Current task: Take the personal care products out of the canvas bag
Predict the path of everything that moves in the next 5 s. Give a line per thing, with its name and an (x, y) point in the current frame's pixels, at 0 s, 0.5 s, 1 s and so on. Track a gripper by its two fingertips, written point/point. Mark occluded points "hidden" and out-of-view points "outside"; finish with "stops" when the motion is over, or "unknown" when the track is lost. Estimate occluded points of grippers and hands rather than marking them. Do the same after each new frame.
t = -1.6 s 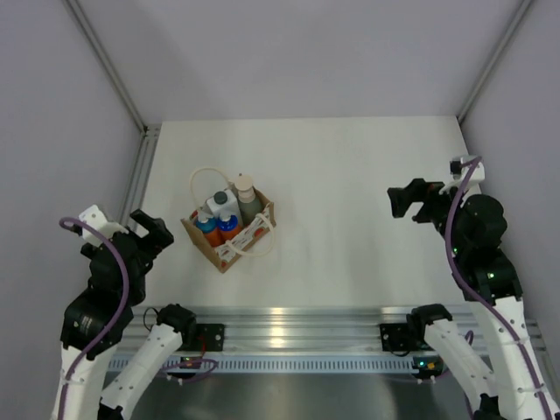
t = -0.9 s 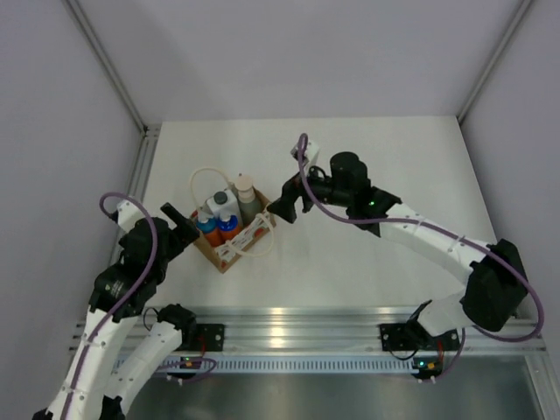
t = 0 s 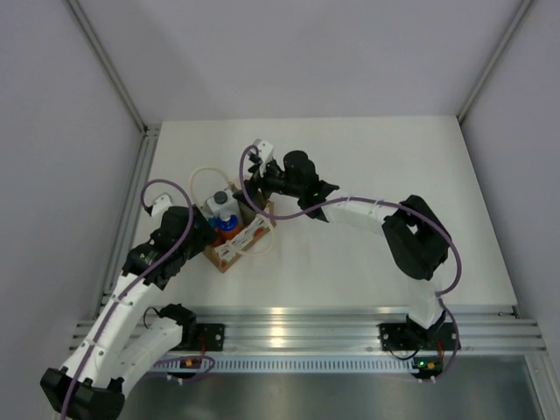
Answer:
grey-green pump bottle: (248, 204) (248, 204) (248, 204) (248, 204) (248, 202) (248, 199) (255, 185) (291, 159) (321, 176) (325, 184) (323, 182)
left gripper: (197, 212)/(216, 238) (201, 219)/(216, 239) (205, 226)/(215, 240) (207, 230)/(215, 241) stops
right gripper: (235, 195)/(255, 207) (234, 194)/(254, 205) (234, 194)/(252, 203) (233, 193)/(250, 201) (233, 192)/(248, 199) (233, 188)/(249, 195) (240, 170)/(259, 182) (275, 137)/(292, 154) (307, 158)/(324, 172) (308, 166)/(327, 181) (291, 168)/(311, 185)

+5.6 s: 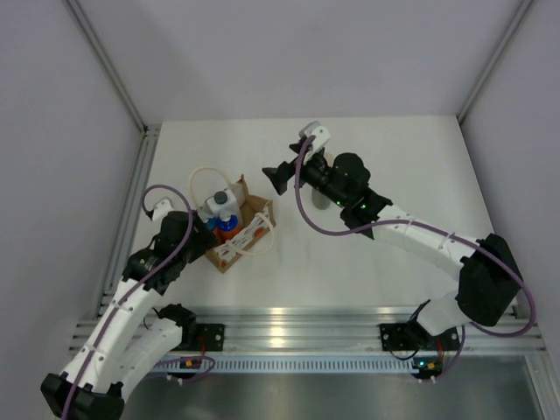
orange bottle with dark blue cap: (230, 229) (230, 229) (230, 229) (230, 229) (230, 229) (230, 229) (231, 230) (231, 229) (233, 219) (251, 196) (309, 175)
right gripper: (263, 171)/(281, 192) (230, 186)/(250, 203) (216, 203)/(235, 219) (215, 217)/(236, 231) (215, 222)/(236, 237) (217, 223)/(236, 238) (219, 223)/(236, 236) (221, 221)/(237, 234) (223, 208)/(239, 224) (244, 186)/(260, 204) (303, 166)/(314, 184)

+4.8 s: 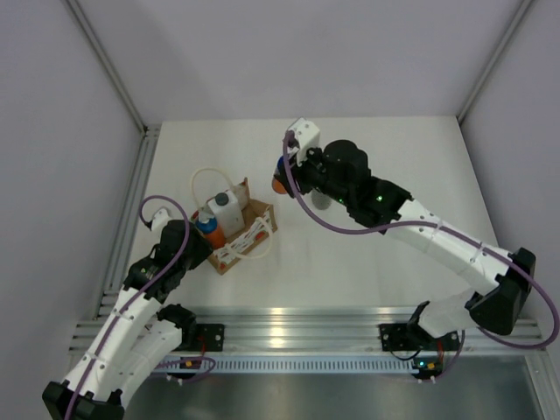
orange bottle with dark blue cap: (283, 174) (362, 176) (366, 186) (361, 192) stops
right gripper: (277, 168)/(291, 185) (357, 161)/(364, 183) (358, 167)/(366, 188) (351, 170)/(359, 191) (336, 171)/(341, 193) (288, 197)/(300, 214) (239, 224)/(259, 235) (225, 221)/(243, 235) (213, 218)/(230, 235) (207, 220)/(225, 237) (202, 221)/(220, 239)

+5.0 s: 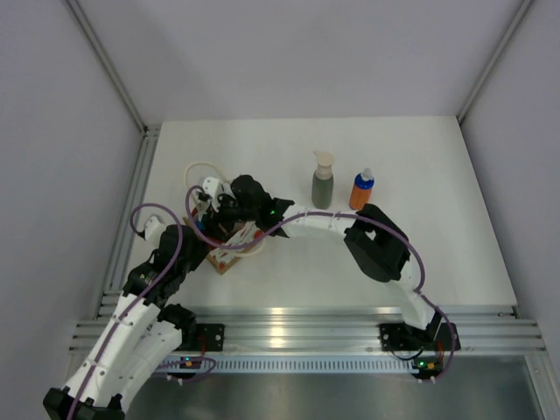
orange bottle with teal cap: (209, 230) (208, 229) (210, 230) (217, 226) (227, 214) (238, 201) (271, 201) (312, 207) (312, 205) (313, 214) (313, 214)
right gripper: (201, 221)/(220, 239) (201, 221)/(217, 238) (204, 223)/(218, 238) (211, 220)/(226, 234) (219, 210)/(236, 223) (228, 201)/(245, 211) (261, 199)/(278, 211) (301, 200)/(317, 215) (305, 198)/(321, 212) (304, 208)/(319, 223) (303, 208)/(319, 224)

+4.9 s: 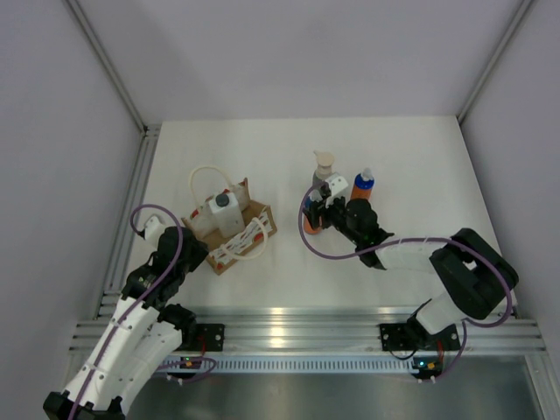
right gripper: (304, 210)/(319, 225) (302, 198)/(316, 220) (241, 213)/(262, 227) (231, 207)/(249, 222) (223, 200)/(238, 217) (220, 198)/(234, 216) (219, 200)/(231, 217) (217, 202)/(228, 218) (218, 203)/(228, 219) (219, 203)/(229, 219) (222, 200)/(230, 216)

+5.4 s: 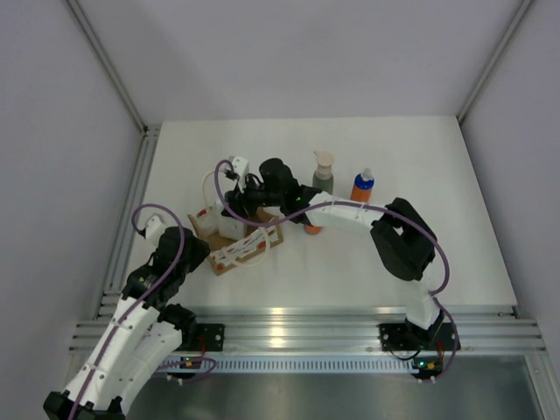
canvas bag with rope handles: (235, 234) (235, 234) (235, 234) (230, 233) (221, 232) stops
white bottle with dark cap: (231, 218) (236, 206) (258, 195) (284, 207) (303, 231) (308, 238) stops
left gripper: (203, 245)/(207, 251) (203, 245)/(207, 251) (203, 245)/(207, 251) (203, 245)/(207, 251) (202, 245)/(207, 251) (202, 245)/(207, 251) (198, 240)/(207, 251) (185, 225)/(210, 247) (173, 206)/(205, 234) (156, 212)/(187, 242) (144, 216)/(174, 248)
right gripper: (225, 197)/(231, 214) (231, 184)/(235, 203) (254, 173)/(257, 193) (280, 193)/(288, 211) (298, 226)/(314, 241) (300, 228)/(315, 244) (299, 225)/(312, 244) (298, 221)/(311, 243) (303, 217)/(318, 238) (366, 234)/(384, 247) (409, 246)/(428, 253)

